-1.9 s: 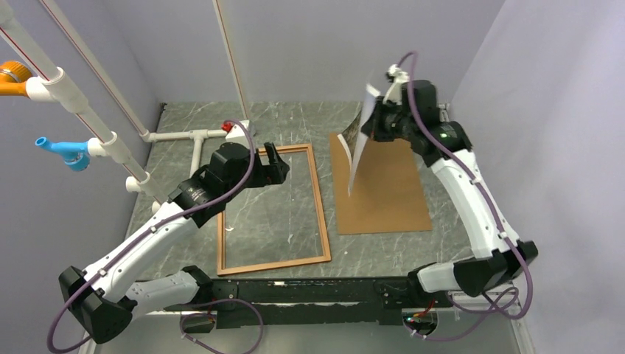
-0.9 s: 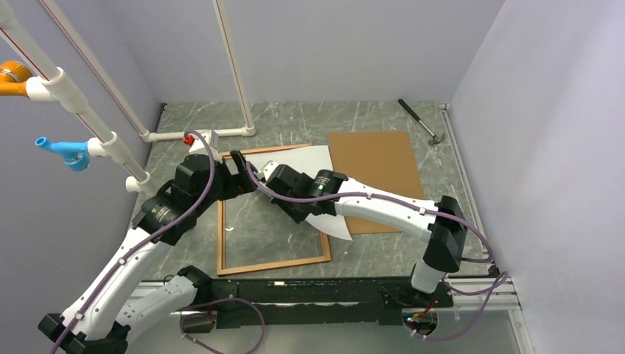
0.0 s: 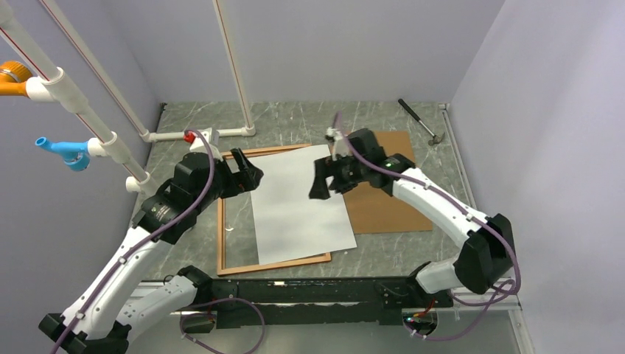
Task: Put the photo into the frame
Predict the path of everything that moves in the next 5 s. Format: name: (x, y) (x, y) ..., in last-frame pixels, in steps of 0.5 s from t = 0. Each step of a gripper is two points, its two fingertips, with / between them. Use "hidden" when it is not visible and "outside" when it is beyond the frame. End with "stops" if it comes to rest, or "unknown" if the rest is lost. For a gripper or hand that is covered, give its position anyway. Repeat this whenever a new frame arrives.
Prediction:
white-backed photo sheet: (299, 202) (299, 202) (299, 202) (293, 203) (286, 203) (282, 203) (278, 203) (272, 203) stops
robot's left gripper: (234, 178)/(261, 172) (252, 177)/(277, 173) (262, 181)/(287, 178) (262, 182)/(287, 178) (262, 182)/(287, 178) (262, 182)/(287, 179) (259, 183)/(284, 180) stops
robot's right gripper: (310, 195)/(330, 188) (341, 191)/(355, 197) (337, 197)/(347, 204) (334, 194)/(341, 200) (327, 196)/(330, 199) (320, 198)/(321, 198) (320, 194)/(320, 194) (309, 193)/(309, 193) (301, 192)/(301, 192) (302, 195)/(302, 195) (305, 193)/(308, 193)

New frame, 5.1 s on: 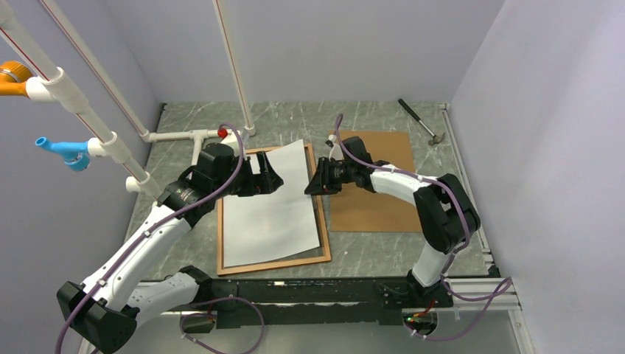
robot's left gripper: (256, 183)/(282, 181) (257, 183)/(282, 181) (257, 184)/(282, 182) (257, 184)/(283, 182) (257, 184)/(282, 182) (257, 184)/(283, 182) (258, 185)/(283, 183) (257, 185)/(283, 183) (266, 189)/(291, 187) (294, 200)/(316, 197) (325, 211)/(346, 210)
robot's right gripper: (305, 192)/(310, 193) (315, 188)/(323, 188) (315, 201)/(324, 201) (318, 201)/(321, 201) (322, 200)/(325, 201) (324, 200)/(327, 201) (322, 201)/(325, 201) (312, 200)/(318, 201) (305, 190)/(328, 193) (340, 191)/(362, 198) (374, 190)/(397, 201)

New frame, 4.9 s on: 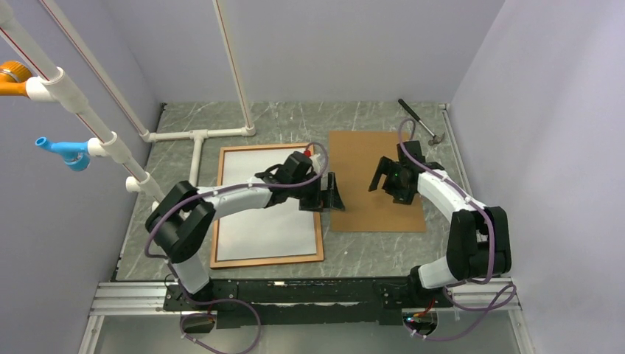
brown backing board: (374, 180) (374, 180) (374, 180) (375, 180) (370, 178) (352, 175) (339, 174) (334, 175) (325, 176) (311, 176) (309, 176)
robot's left gripper: (323, 210)/(344, 209) (336, 210)/(358, 210) (325, 212)/(350, 213) (332, 210)/(356, 211) (332, 210)/(356, 210) (325, 202)/(350, 203) (289, 197)/(318, 199) (282, 201)/(310, 204) (292, 202)/(318, 204) (289, 203)/(315, 205) (286, 202)/(312, 204)
robot's right gripper: (371, 189)/(394, 200) (409, 198)/(430, 215) (418, 200)/(438, 218) (410, 195)/(429, 212) (406, 193)/(424, 209) (396, 191)/(412, 207) (366, 195)/(384, 209) (368, 192)/(386, 206) (352, 186)/(369, 198) (340, 184)/(357, 194) (350, 175)/(364, 187)

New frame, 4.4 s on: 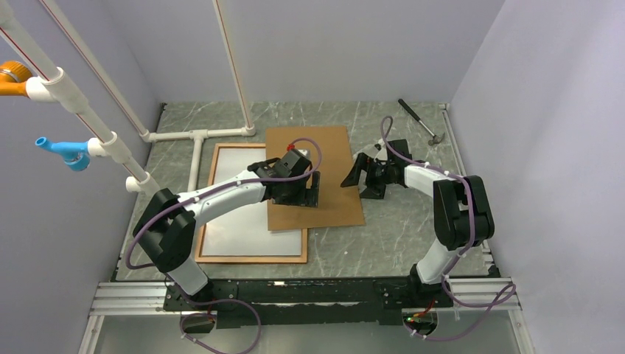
brown backing board: (312, 176) (309, 176) (307, 175) (305, 175) (303, 176) (301, 179) (301, 180) (301, 180) (302, 177) (309, 169) (332, 164)
robot's left gripper: (290, 203)/(316, 205) (286, 203)/(312, 205) (284, 203)/(310, 204) (283, 202)/(309, 203) (281, 204)/(307, 205) (280, 202)/(306, 203) (279, 203)/(305, 203) (278, 202)/(304, 202) (277, 202)/(303, 202) (276, 197)/(302, 197) (274, 195)/(300, 194)
robot's right gripper: (342, 185)/(359, 195) (346, 176)/(361, 187) (348, 180)/(356, 191) (343, 175)/(351, 185) (337, 184)/(346, 193) (332, 197)/(345, 206) (338, 187)/(346, 198) (335, 186)/(338, 192) (333, 186)/(333, 187) (339, 170)/(339, 170) (364, 165)/(364, 166)

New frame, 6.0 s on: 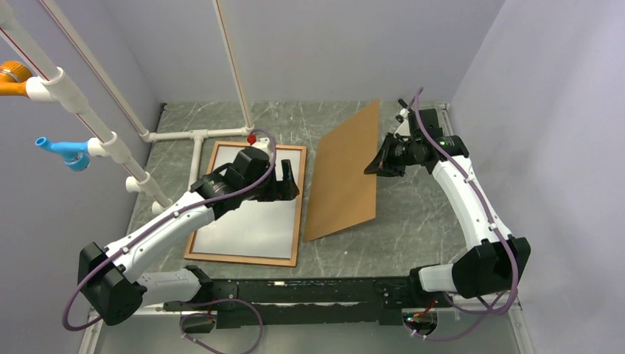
brown backing board: (343, 173) (335, 170) (324, 166) (307, 165) (289, 164) (296, 187) (298, 197) stops
robot's left gripper: (271, 192)/(298, 191) (270, 192)/(297, 191) (267, 188)/(293, 186) (260, 183)/(281, 177) (262, 178)/(275, 173) (260, 181)/(276, 177) (248, 206)/(269, 196) (246, 225)/(263, 212) (258, 216)/(267, 207) (269, 210)/(271, 207) (271, 202)/(271, 202)
robot's right gripper: (366, 172)/(366, 172) (345, 161)/(357, 167) (322, 152)/(338, 159) (289, 163)/(304, 168) (285, 166)/(298, 170) (287, 173)/(302, 176) (321, 191)/(342, 196) (327, 204)/(346, 211) (324, 202)/(342, 210) stops

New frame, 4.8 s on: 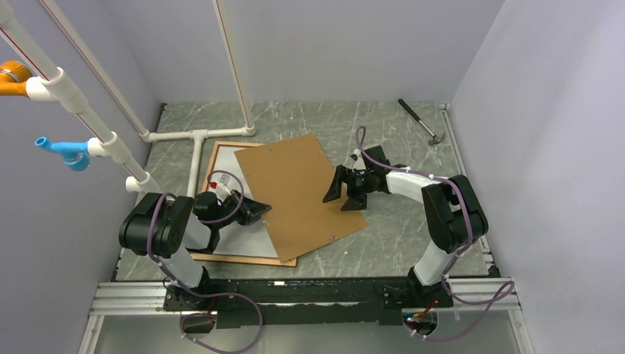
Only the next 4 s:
white-backed photo sheet: (250, 200) (250, 200) (250, 200) (250, 200) (250, 201) (251, 202) (268, 205) (307, 204) (318, 202)
wooden picture frame: (250, 200) (250, 200) (250, 200) (250, 200) (250, 201) (251, 202) (268, 205) (307, 205) (318, 203)
brown backing board: (298, 197) (290, 183) (262, 162) (225, 151) (218, 160) (221, 164) (229, 168) (234, 168) (236, 168)
robot's left gripper: (270, 207)/(270, 207) (270, 190)/(270, 190) (241, 178)/(241, 178) (209, 176)/(209, 176) (205, 181)/(205, 181) (206, 182)/(206, 182) (211, 183)/(211, 183) stops
robot's right gripper: (324, 201)/(341, 209) (328, 197)/(348, 203) (334, 192)/(356, 196) (314, 201)/(336, 203) (293, 207)/(308, 207) (301, 208)/(302, 208) (320, 208)/(322, 208) (358, 210)/(360, 210) (371, 208)/(372, 208)

